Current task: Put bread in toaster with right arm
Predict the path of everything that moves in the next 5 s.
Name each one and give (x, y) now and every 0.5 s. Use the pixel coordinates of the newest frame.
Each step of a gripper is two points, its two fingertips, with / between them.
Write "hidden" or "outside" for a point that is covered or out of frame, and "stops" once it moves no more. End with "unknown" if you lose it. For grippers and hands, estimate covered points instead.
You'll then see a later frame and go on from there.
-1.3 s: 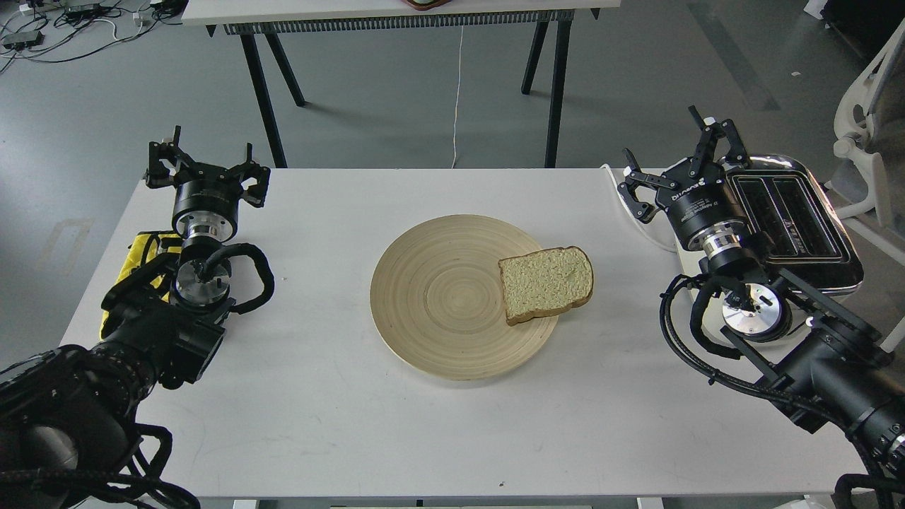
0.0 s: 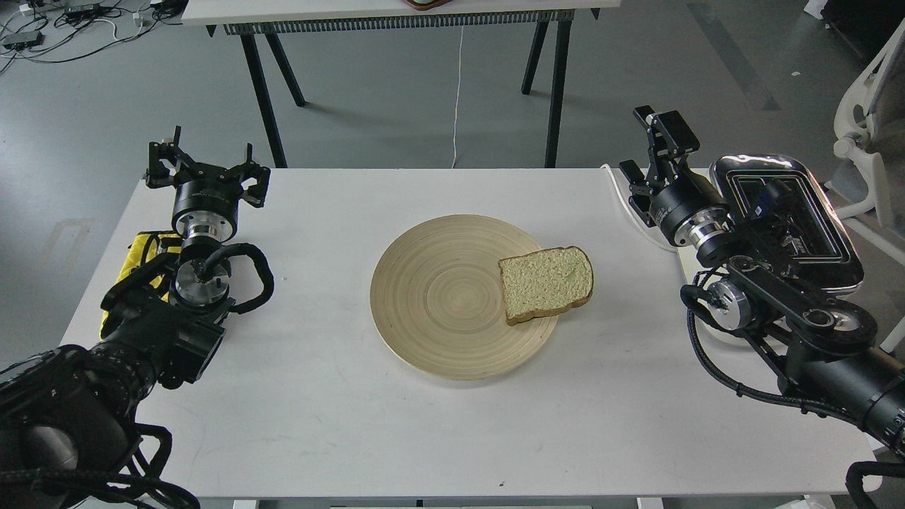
slice of bread: (546, 284) (546, 284) (546, 284) (546, 284) (546, 284) (546, 282) (548, 261) (592, 191) (730, 111) (858, 103) (850, 149)
robot's right gripper: (637, 119)/(629, 166) (601, 183)/(625, 212) (607, 230)/(635, 257) (578, 253)/(598, 273) (581, 258)/(594, 272) (583, 260)/(591, 268) (588, 243)/(593, 248) (610, 170)/(613, 177) (798, 65)/(801, 72) outside outside

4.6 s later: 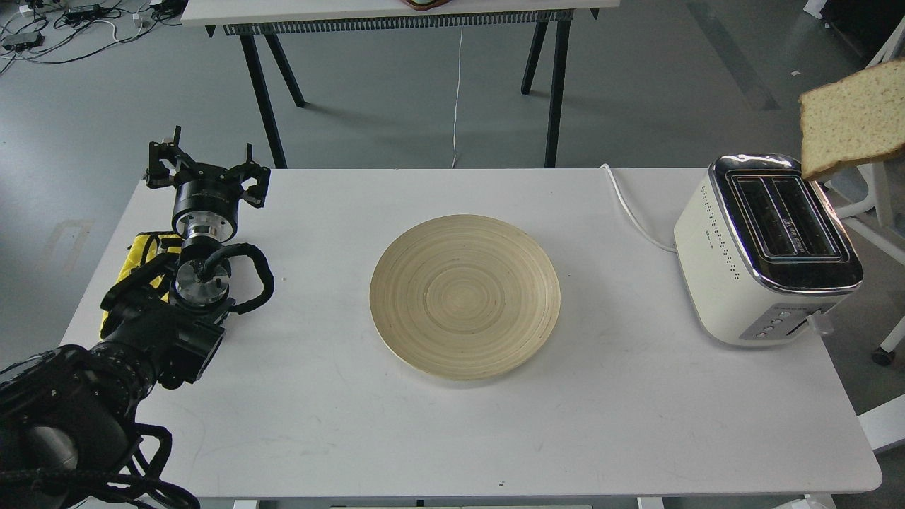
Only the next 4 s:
slice of bread: (867, 117) (843, 161) (818, 186) (799, 201) (784, 211) (776, 211) hidden (775, 209) (775, 209)
robot's right gripper: outside outside (870, 149)/(879, 154) (845, 168)/(854, 172) (810, 180)/(833, 192) (807, 136)/(843, 161) (755, 87)/(750, 136) (626, 118)/(594, 170) (657, 108)/(603, 151)

